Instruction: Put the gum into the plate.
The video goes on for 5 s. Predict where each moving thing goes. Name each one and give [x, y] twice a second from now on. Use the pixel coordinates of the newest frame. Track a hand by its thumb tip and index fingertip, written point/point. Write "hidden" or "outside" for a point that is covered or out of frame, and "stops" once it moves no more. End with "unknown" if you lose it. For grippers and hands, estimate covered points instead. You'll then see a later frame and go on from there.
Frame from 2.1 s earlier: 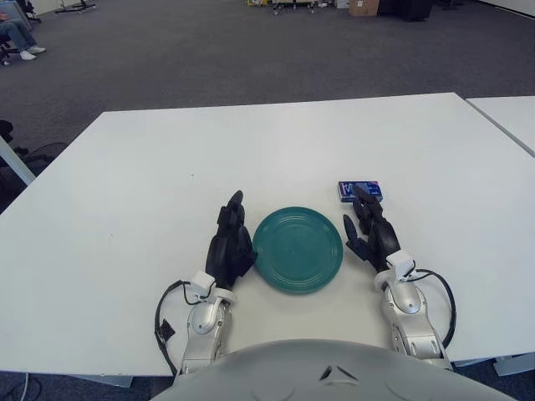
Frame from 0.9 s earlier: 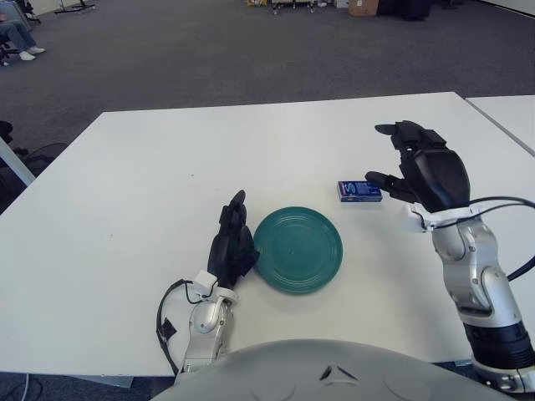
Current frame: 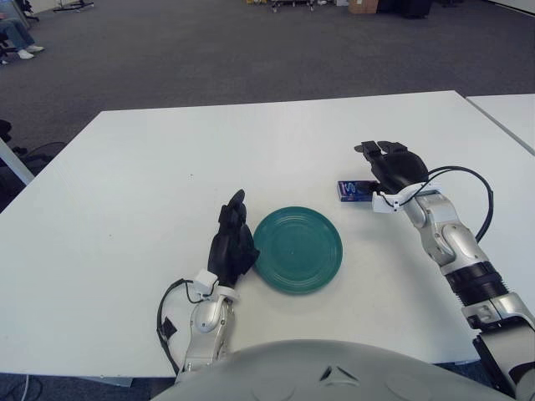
blue gum pack: [359, 191] [359, 191] [360, 191] [362, 188] [364, 186] [369, 183] [372, 180] [373, 179] [374, 177] [370, 170] [365, 163]
left robot hand: [245, 223]/[242, 190] [246, 222]/[242, 190] [248, 222]/[243, 190] [251, 220]/[247, 188] [258, 214]/[254, 185] [258, 204]/[256, 183] [258, 196]/[256, 181] stops
right robot hand: [357, 188]/[355, 149] [348, 194]/[349, 159] [343, 198]/[349, 165] [348, 196]/[354, 169] [354, 194]/[359, 169] [366, 192]/[372, 168] [376, 190]/[383, 168] [378, 190]/[385, 168] [379, 189]/[386, 166] [374, 183]/[379, 157] [369, 176]/[371, 147]

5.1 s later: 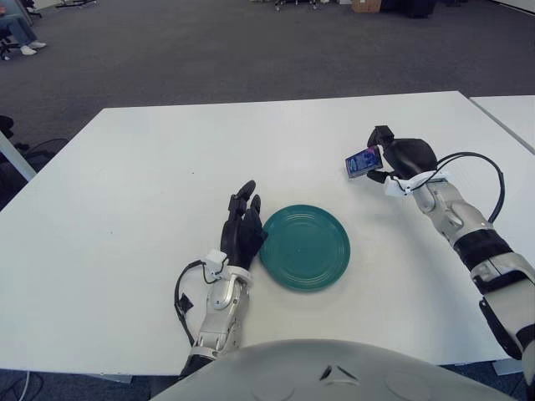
blue gum pack: [364, 162] [356, 168] [346, 173] [336, 177] [327, 182] [322, 194] [321, 204] [321, 214] [318, 221] [316, 227] [322, 228]
right robot hand: [368, 175]/[369, 145] [359, 182]/[358, 152] [350, 188]/[346, 156] [341, 192]/[335, 158] [333, 199]/[325, 163] [329, 211]/[317, 175] [328, 219]/[313, 183] [326, 227]/[309, 192] [323, 229]/[303, 189] [320, 230]/[296, 184] [318, 229]/[295, 180]

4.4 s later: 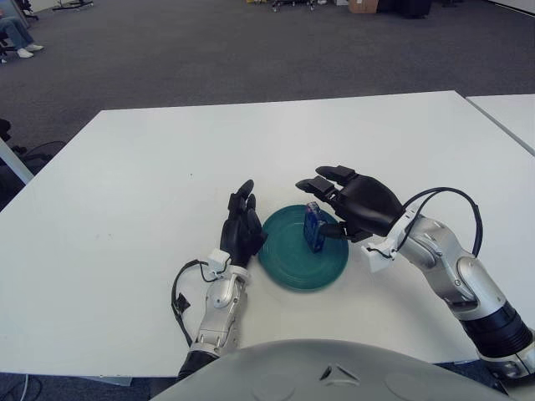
blue gum pack: [315, 226] [321, 228] [327, 229] stops
left robot hand: [252, 195]/[252, 180] [252, 195]/[251, 180] [252, 195]/[250, 180] [251, 194]/[249, 180] [249, 194]/[248, 180] [248, 195]/[246, 181] [245, 198]/[244, 184] [241, 199]/[240, 185] [236, 202]/[236, 188] [231, 207]/[230, 192] [226, 208]/[223, 193]
right robot hand: [320, 230]/[297, 185] [319, 229]/[295, 181] [317, 229]/[294, 178] [322, 218]/[304, 169] [339, 192]/[332, 153] [348, 184]/[344, 150] [356, 187]/[354, 158] [360, 190]/[361, 169] [361, 194]/[362, 173] stops

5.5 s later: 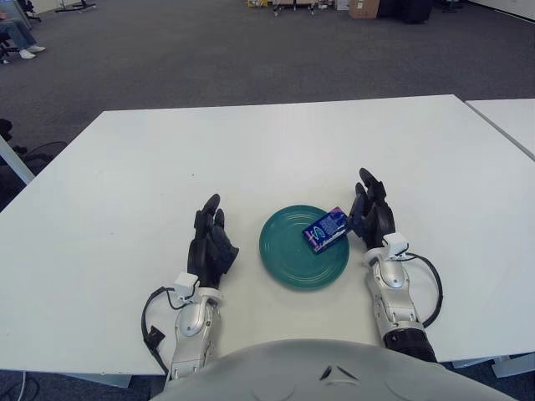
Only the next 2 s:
left robot hand: [220, 209]/[217, 195] [218, 209]/[216, 195] [220, 211]/[219, 197] [225, 216]/[224, 202] [228, 221]/[226, 208]
right robot hand: [360, 195]/[361, 169] [359, 202]/[359, 176] [357, 209]/[358, 182] [357, 214]/[358, 187] [358, 216]/[360, 187]

